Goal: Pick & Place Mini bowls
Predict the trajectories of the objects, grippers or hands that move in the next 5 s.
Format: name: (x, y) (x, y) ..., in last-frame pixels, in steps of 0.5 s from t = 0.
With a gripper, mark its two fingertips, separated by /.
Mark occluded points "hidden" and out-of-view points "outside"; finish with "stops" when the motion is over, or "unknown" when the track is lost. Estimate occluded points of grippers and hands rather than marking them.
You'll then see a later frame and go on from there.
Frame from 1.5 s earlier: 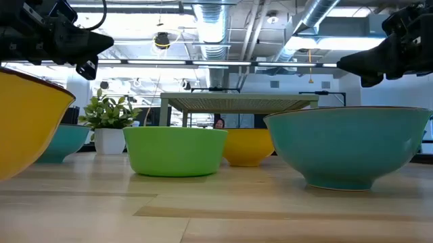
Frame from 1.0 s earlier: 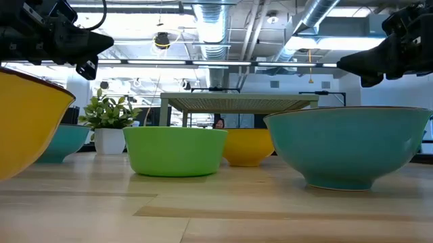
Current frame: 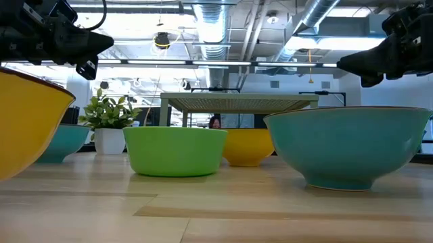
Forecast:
robot's left gripper: (112, 43)/(112, 42) (112, 43)/(112, 42) (112, 43)/(112, 42) (112, 43)/(112, 42) (112, 43)/(112, 42) (112, 43)/(112, 42) (112, 43)/(112, 42) (112, 43)/(112, 42) (113, 30)/(112, 29) (121, 6)/(119, 3) (144, 22)/(139, 14)
robot's right gripper: (340, 63)/(337, 66) (340, 63)/(337, 66) (340, 63)/(337, 66) (340, 63)/(337, 66) (340, 63)/(337, 66) (340, 63)/(337, 66) (340, 63)/(337, 66) (340, 63)/(337, 65) (340, 31)/(337, 36) (330, 18)/(327, 23) (272, 34)/(271, 38)

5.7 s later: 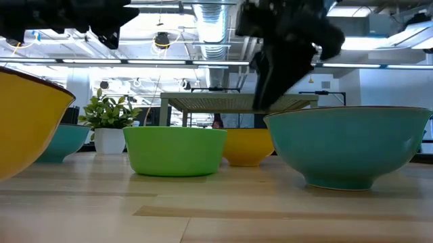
small yellow bowl: (245, 146) (245, 146) (255, 139) (255, 51) (273, 60) (287, 81) stops
robot's left gripper: (137, 11)/(129, 1) (138, 9)/outside (138, 6)/outside outside outside outside outside outside outside outside outside
robot's right gripper: (260, 113)/(254, 113) (267, 151)/(261, 147) (267, 139)/(267, 139) (261, 47)/(261, 47) (280, 65)/(280, 65) (290, 85)/(290, 84) (291, 87)/(291, 87) (290, 86)/(288, 86) (285, 50)/(283, 52) (357, 35)/(350, 41) outside/(424, 76)

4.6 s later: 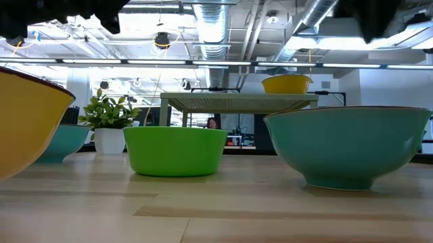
small teal bowl: (49, 142) (49, 142) (49, 142) (49, 142) (49, 142) (50, 142) (56, 138) (54, 139) (52, 140) (88, 96) (159, 43)
robot's left gripper: outside outside (71, 77)/(67, 66) (37, 110)/(30, 104) (47, 126)/(40, 125) (45, 121)/(40, 118) (31, 128)/(23, 126) (42, 124)/(37, 122) (32, 134)/(29, 133) (68, 80)/(68, 80) (154, 14)/(154, 14)
robot's right gripper: (380, 42)/(371, 47) outside/(425, 76) (354, 79)/(350, 84) (341, 90)/(338, 95) (335, 95)/(332, 100) (329, 99)/(327, 103) (331, 98)/(328, 103) (331, 98)/(328, 103) (331, 99)/(329, 103) (334, 98)/(331, 104) (335, 99)/(332, 104)

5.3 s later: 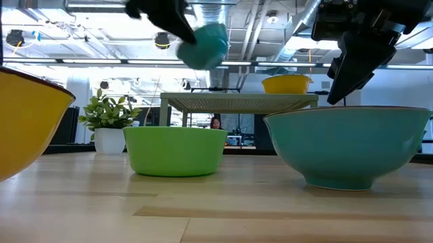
small teal bowl: (203, 47) (212, 58) (221, 68) (229, 79) (233, 83) (233, 84) stops
robot's left gripper: (195, 43)/(195, 43) (214, 75)/(214, 75) (217, 79)/(217, 80) (220, 78)/(220, 79) (219, 79)/(218, 81) (223, 75)/(221, 78) (223, 61)/(221, 66) (197, 79)/(196, 80) (207, 79)/(207, 79) (212, 83)/(212, 83) (208, 66)/(208, 66)
robot's right gripper: (332, 97)/(329, 102) (325, 90)/(322, 97) (325, 91)/(323, 97) (326, 92)/(323, 98) (326, 91)/(323, 98) (326, 91)/(323, 98) (335, 89)/(331, 96) (329, 88)/(326, 95) (321, 89)/(319, 95) stops

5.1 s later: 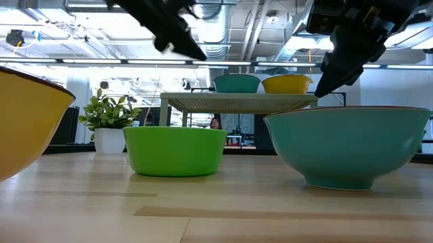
small green bowl: (175, 151) (175, 151) (175, 151) (175, 151) (171, 112) (165, 64) (174, 52) (180, 80) (182, 81) (185, 84) (185, 86)
robot's left gripper: (203, 57)/(203, 58) (165, 28)/(160, 25) (134, 59)/(117, 51) (135, 121)/(112, 118) (135, 148)/(124, 149) (154, 48)/(153, 48) (176, 51)/(176, 51) (186, 78)/(186, 78) (189, 77)/(190, 77) (190, 78)/(190, 78) (192, 71)/(192, 72)
robot's right gripper: (319, 90)/(316, 95) (304, 77)/(302, 84) (301, 73)/(300, 81) (301, 74)/(300, 81) (301, 74)/(300, 81) (301, 74)/(300, 81) (301, 74)/(299, 80) (301, 74)/(299, 80) (296, 77)/(295, 83) stops

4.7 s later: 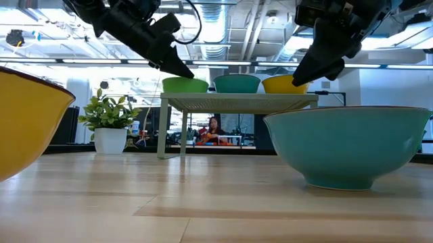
small green bowl: (185, 86) (185, 86) (185, 86) (186, 86) (192, 86) stops
robot's left gripper: (191, 76)/(192, 76) (187, 52)/(188, 52) (154, 74)/(155, 74) (158, 90)/(158, 90) (168, 91)/(168, 91) (170, 90)/(170, 90) (171, 89)/(171, 89) (166, 83)/(167, 83) (156, 24)/(153, 19) (151, 26)/(147, 21) (152, 26)/(148, 21)
robot's right gripper: (294, 78)/(293, 84) (294, 78)/(293, 84) (288, 76)/(288, 81) (287, 75)/(287, 80) (287, 75)/(288, 81) (287, 75)/(288, 81) (287, 75)/(288, 81) (288, 74)/(289, 81) (273, 67)/(275, 74) (290, 0)/(289, 11) (359, 80)/(358, 87)

